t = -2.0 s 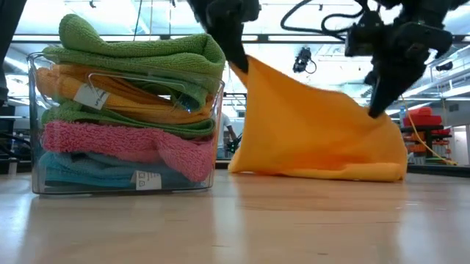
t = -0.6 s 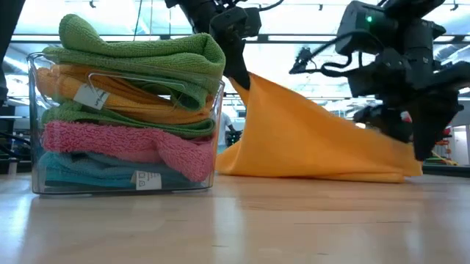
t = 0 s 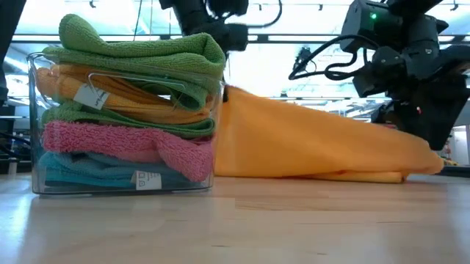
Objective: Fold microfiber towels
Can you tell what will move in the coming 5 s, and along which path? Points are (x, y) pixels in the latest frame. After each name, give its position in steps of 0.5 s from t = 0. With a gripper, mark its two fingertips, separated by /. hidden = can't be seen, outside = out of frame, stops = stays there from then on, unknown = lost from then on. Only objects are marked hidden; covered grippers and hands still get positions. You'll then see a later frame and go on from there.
orange microfiber towel: (303, 142) (311, 146) (314, 147) (315, 147) (314, 147) (313, 142) (307, 114) (294, 83) (292, 97) (302, 118) (317, 139)
robot's left gripper: (229, 101)/(229, 101) (203, 109)/(203, 109) (205, 108)/(205, 108) (205, 108)/(205, 108) (205, 108)/(205, 108) (208, 108)/(208, 107) (236, 50)/(236, 50) (241, 11)/(241, 11) (252, 39)/(252, 39) (250, 59)/(250, 59) (259, 80)/(259, 79)
robot's right gripper: (439, 149)/(421, 156) (433, 143)/(417, 153) (398, 140)/(385, 151) (389, 124)/(378, 135) (439, 152)/(411, 162) (441, 168)/(438, 168) (378, 75)/(378, 75) (351, 13)/(351, 13) (350, 38)/(350, 38) (372, 82)/(372, 82) (419, 104)/(418, 104)

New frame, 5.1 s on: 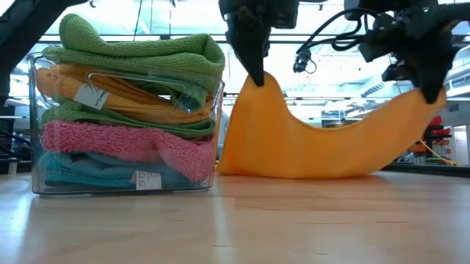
orange microfiber towel: (319, 143) (319, 155) (321, 156) (331, 153) (359, 149) (384, 155) (398, 161) (395, 171) (393, 176) stops
robot's left gripper: (262, 84)/(262, 83) (269, 90)/(269, 89) (266, 91)/(266, 90) (299, 79)/(299, 78) (359, 40)/(358, 40) (421, 51)/(421, 52) outside outside outside (344, 131)/(341, 134) (296, 148)/(291, 149)
robot's right gripper: (431, 103)/(430, 104) (440, 62)/(430, 77) (329, 63)/(328, 74) (341, 84)/(341, 94) (384, 55)/(388, 64) (385, 24)/(390, 37) (381, 26)/(388, 38) (381, 26)/(389, 39) (376, 27)/(384, 39) (372, 29)/(380, 39) (369, 29)/(377, 39)

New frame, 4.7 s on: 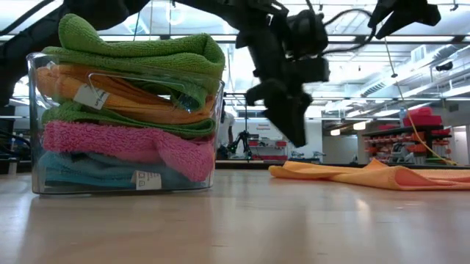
orange microfiber towel: (393, 176) (393, 176) (393, 176) (392, 174) (389, 168) (386, 163) (391, 164) (397, 166) (401, 169) stops
robot's left gripper: (310, 144)/(305, 145) (289, 162)/(284, 162) (277, 176)/(269, 178) (279, 176)/(275, 177) (304, 139)/(303, 139) (359, 108)/(359, 108) (370, 128)/(370, 128) (377, 125)/(377, 125) (388, 128)/(388, 128) (386, 129)/(391, 131) (356, 114)/(365, 116)
robot's right gripper: (370, 29)/(378, 39) (366, 27)/(374, 38) (364, 26)/(372, 36) (364, 26)/(372, 36) (365, 24)/(373, 35) (363, 23)/(372, 34) (361, 21)/(370, 33) (357, 20)/(367, 31) (356, 19)/(366, 30) (355, 18)/(365, 30) (363, 20)/(372, 32)

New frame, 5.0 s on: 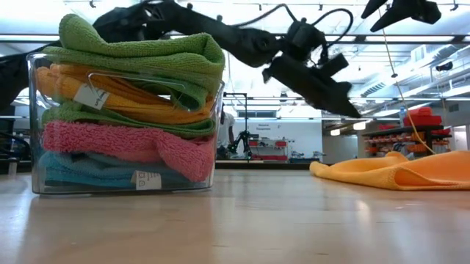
orange microfiber towel: (404, 172) (404, 172) (375, 170) (325, 161) (317, 163) (310, 165) (303, 168) (308, 171) (314, 172) stops
robot's left gripper: (356, 114)/(365, 116) (337, 155)/(339, 155) (300, 176)/(300, 177) (276, 128)/(277, 128) (258, 150)/(259, 149) (234, 145)/(237, 140) (229, 138)/(231, 135) (230, 108)/(232, 105) (229, 101)/(230, 98) stops
robot's right gripper: (363, 20)/(372, 32) (364, 19)/(373, 31) (360, 20)/(369, 32) (370, 17)/(376, 30) (370, 17)/(375, 29) (367, 26)/(373, 37) (324, 96)/(330, 104) (301, 169)/(308, 169) (308, 154)/(311, 163) (303, 109)/(308, 116) (312, 139)/(320, 147)

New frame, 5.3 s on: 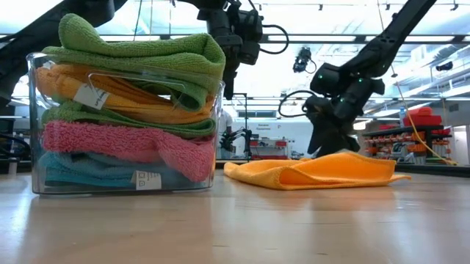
orange microfiber towel: (314, 172) (314, 172) (311, 169) (302, 164) (307, 175) stops
robot's right gripper: (310, 153)/(317, 160) (306, 161)/(308, 163) (293, 138)/(293, 138) (264, 115)/(264, 115) (281, 153)/(281, 153) (298, 154)/(303, 158) (317, 133)/(326, 143) (359, 145)/(372, 158) (366, 156)/(380, 169) (371, 168)/(378, 174) (376, 161)/(380, 164)

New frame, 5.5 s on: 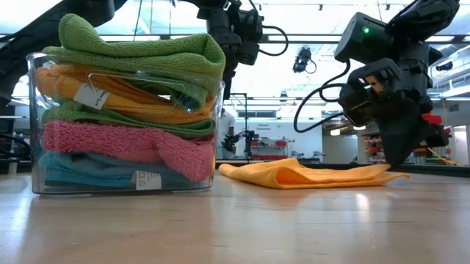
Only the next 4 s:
robot's right gripper: (391, 162)/(395, 165) (375, 161)/(388, 172) (374, 162)/(378, 166) (377, 154)/(380, 157) (378, 157)/(382, 161) (372, 161)/(379, 168) (360, 165)/(367, 172) (368, 168)/(368, 169) (384, 159)/(384, 159)

